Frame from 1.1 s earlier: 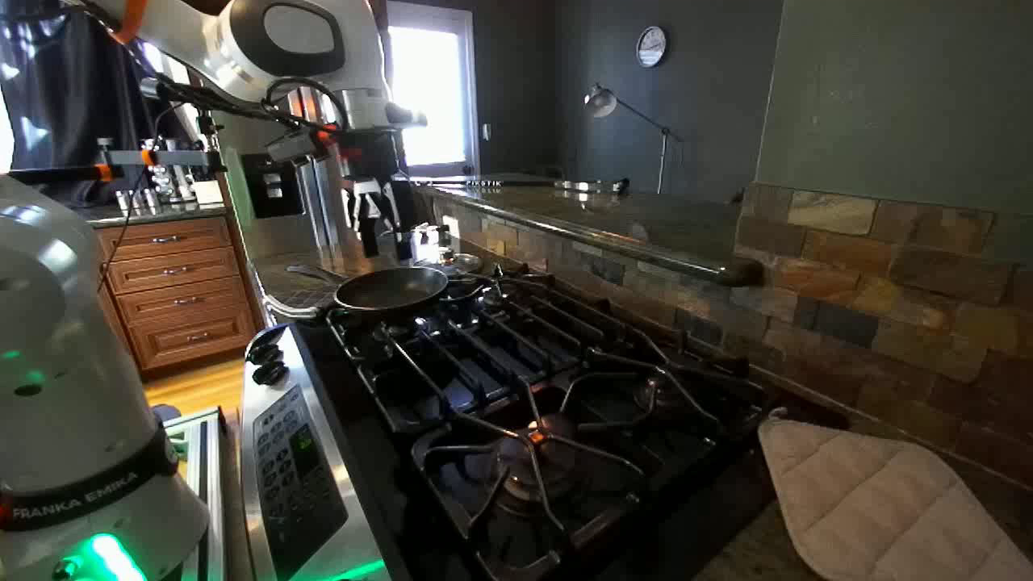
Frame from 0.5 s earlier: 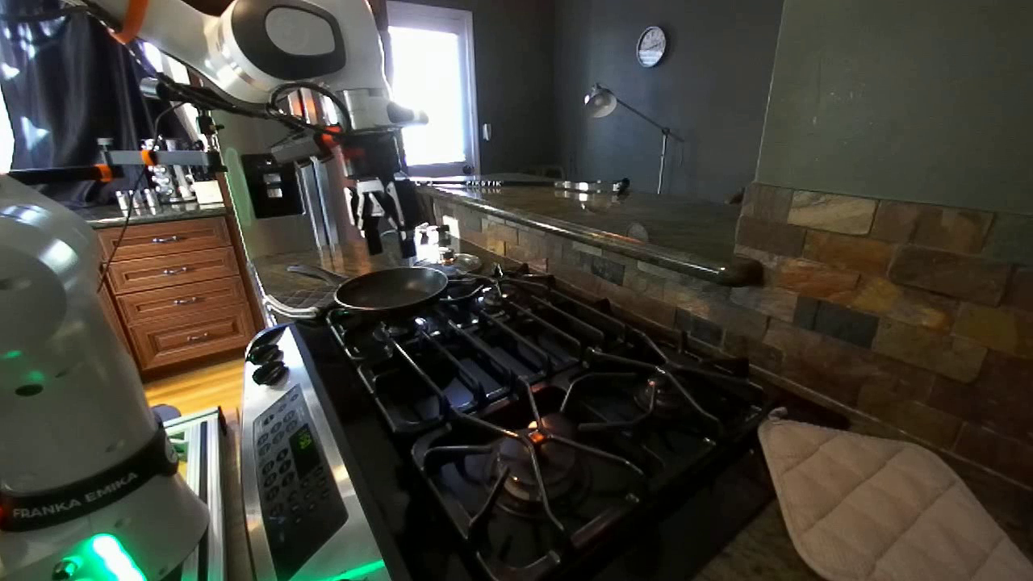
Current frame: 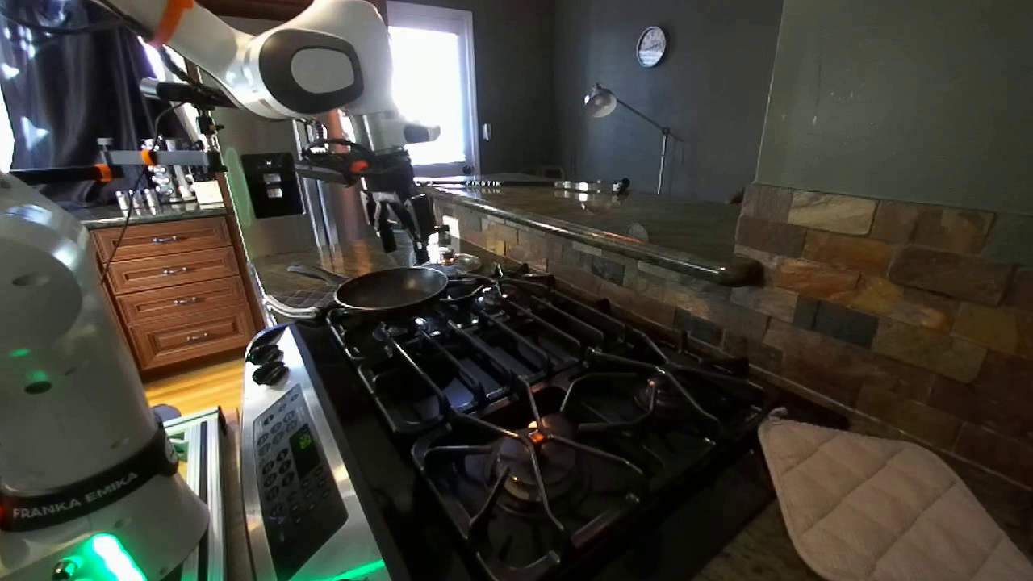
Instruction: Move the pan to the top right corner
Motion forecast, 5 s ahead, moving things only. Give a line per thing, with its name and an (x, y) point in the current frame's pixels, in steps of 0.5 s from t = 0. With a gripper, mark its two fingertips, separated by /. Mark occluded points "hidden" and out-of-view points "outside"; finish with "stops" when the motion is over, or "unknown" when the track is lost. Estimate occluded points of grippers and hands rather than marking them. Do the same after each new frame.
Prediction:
black frying pan: (387, 289) (387, 289) (387, 289) (387, 289) (387, 290) (391, 289) (402, 287) (413, 284) (425, 282) (437, 279) (453, 276)
gripper: (424, 261)/(393, 252) (424, 289)/(393, 276) (428, 307)/(398, 292) (431, 318)/(411, 308) (429, 315)/(423, 312) (432, 311)/(427, 308) (438, 310)/(434, 307) (451, 307)/(448, 303) (460, 303)/(457, 300) (463, 301)/(460, 298) (476, 298)/(474, 294)

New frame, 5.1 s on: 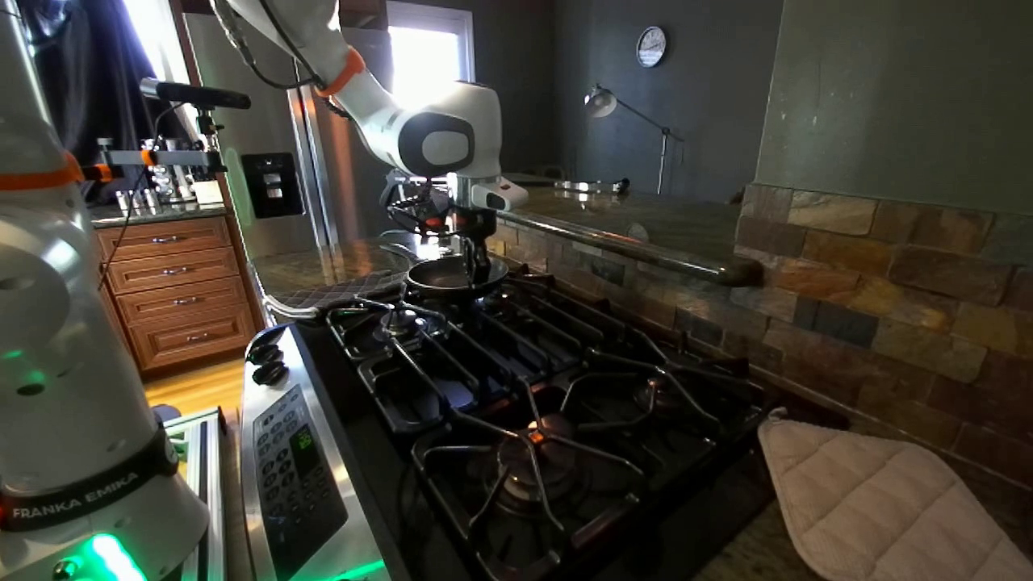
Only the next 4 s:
black frying pan: (455, 276) (472, 272) (482, 269) (489, 268) stops
gripper: (477, 297)/(475, 294) (487, 294)/(487, 291) (495, 293)/(495, 290) (503, 292)/(503, 288) (503, 304)/(503, 291) (506, 291)/(506, 268) (498, 254)/(499, 232) (493, 225)/(493, 207) (487, 208)/(486, 193)

